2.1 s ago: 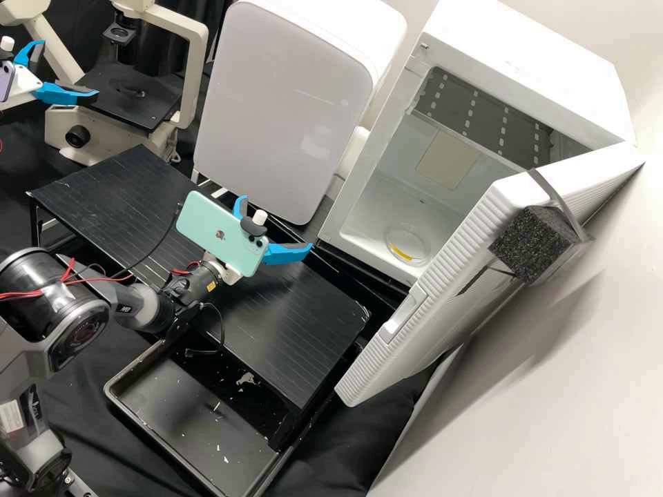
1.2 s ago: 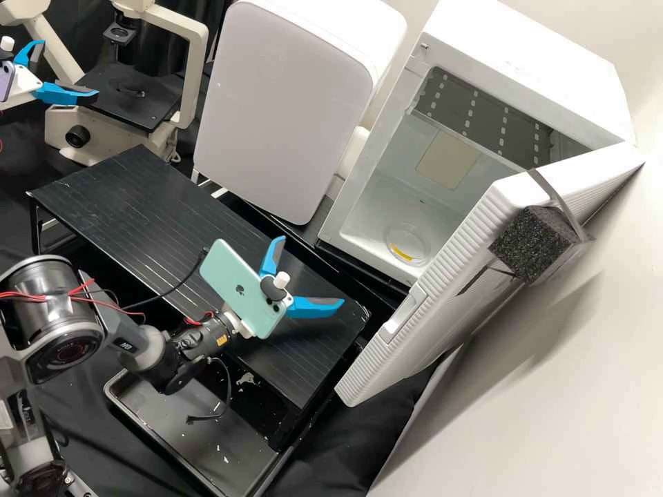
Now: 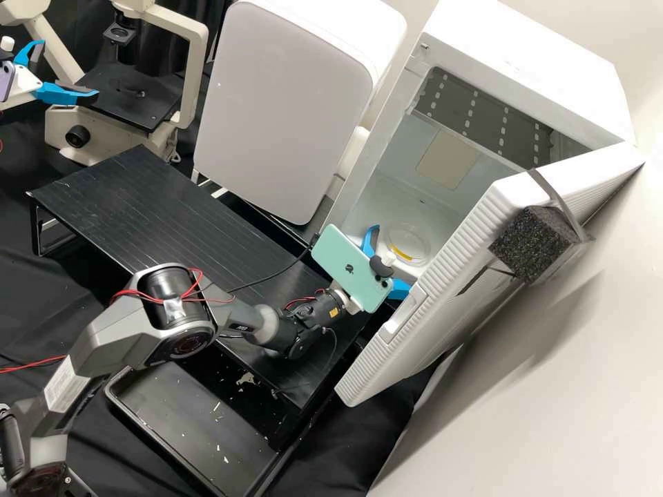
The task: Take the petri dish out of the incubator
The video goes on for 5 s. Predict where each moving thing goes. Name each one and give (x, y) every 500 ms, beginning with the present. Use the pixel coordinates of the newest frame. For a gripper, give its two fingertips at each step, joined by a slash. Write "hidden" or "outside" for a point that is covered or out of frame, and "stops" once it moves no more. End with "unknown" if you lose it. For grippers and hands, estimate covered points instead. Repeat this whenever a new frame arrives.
clear petri dish lid with yellow label: (407, 243) (407, 243) (407, 243) (408, 243) (408, 243) (409, 243) (407, 245) (383, 256) (343, 266) (312, 271) (335, 278)
clear petri dish base: (406, 246) (406, 246) (406, 246) (407, 246) (407, 246) (408, 246) (406, 248) (380, 263) (355, 282) (343, 294) (343, 294)
right gripper: (378, 225)/(427, 285) (381, 221)/(430, 277) (383, 217)/(433, 269) (388, 219)/(434, 264) (394, 221)/(435, 258) (397, 222)/(436, 257) (395, 223)/(434, 259) (370, 232)/(411, 270) (327, 240)/(371, 280) (295, 246)/(340, 285) (320, 252)/(362, 292)

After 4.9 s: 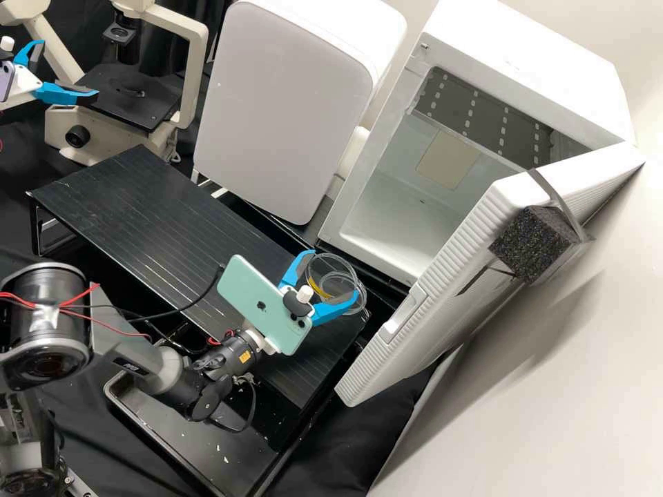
clear petri dish lid with yellow label: (330, 276) (353, 285) (360, 284) (360, 282) (357, 281) (354, 281) (352, 281) (350, 281) (350, 282) stops
right gripper: (315, 251)/(357, 290) (342, 260)/(381, 300) (348, 258)/(387, 298) (347, 255)/(387, 294) (345, 255)/(384, 295) (341, 255)/(382, 294) (339, 254)/(380, 293) (337, 255)/(378, 293) (338, 257)/(378, 295) stops

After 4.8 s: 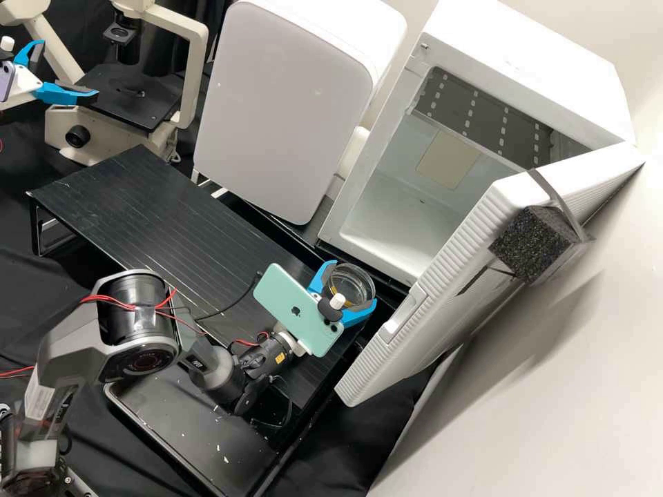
right gripper: (337, 261)/(376, 299) (333, 260)/(373, 298) (328, 258)/(375, 303) (323, 256)/(379, 310) (321, 258)/(382, 317) (321, 261)/(382, 321) (319, 258)/(381, 317) (318, 255)/(381, 312) (317, 254)/(380, 312) (315, 258)/(378, 318) (314, 269)/(376, 331)

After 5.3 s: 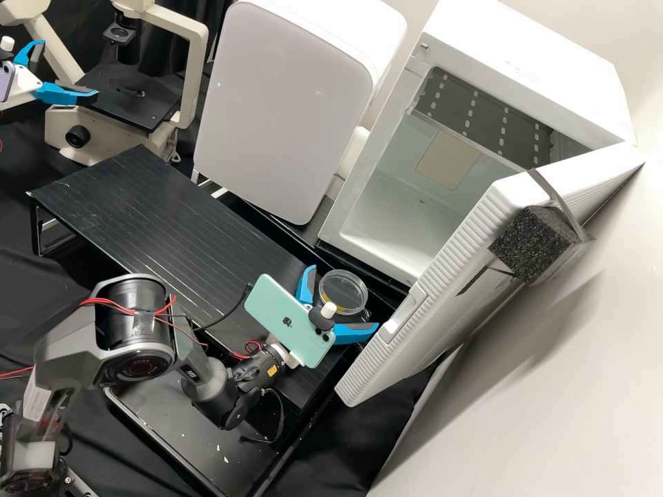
clear petri dish lid with yellow label: (343, 291) (343, 291) (343, 291) (343, 291) (343, 291) (344, 292) (345, 292) (346, 293) (348, 294) (337, 290) (317, 284)
clear petri dish base: (343, 294) (343, 294) (343, 294) (343, 294) (343, 294) (344, 295) (345, 295) (346, 296) (348, 297) (336, 294) (316, 287)
right gripper: (315, 265)/(378, 324) (319, 263)/(383, 321) (322, 267)/(382, 328) (320, 265)/(384, 323) (320, 263)/(384, 316) (323, 265)/(382, 314) (326, 267)/(381, 312) (329, 268)/(379, 310) (331, 269)/(377, 307) (320, 266)/(364, 303) (299, 260)/(344, 296)

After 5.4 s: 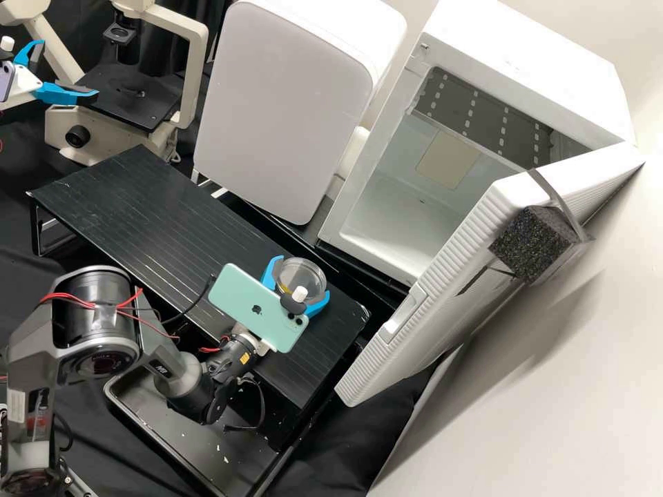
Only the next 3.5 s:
clear petri dish lid with yellow label: (300, 280) (287, 273) (271, 267) (254, 265) (236, 260) (224, 255) stops
clear petri dish base: (300, 283) (287, 276) (271, 270) (254, 268) (236, 263) (224, 258) stops
right gripper: (283, 256)/(328, 291) (268, 249)/(316, 283) (251, 243)/(300, 275) (232, 243)/(284, 272) (213, 239)/(266, 266) (200, 235)/(255, 260) (193, 232)/(254, 260) (196, 228)/(270, 269)

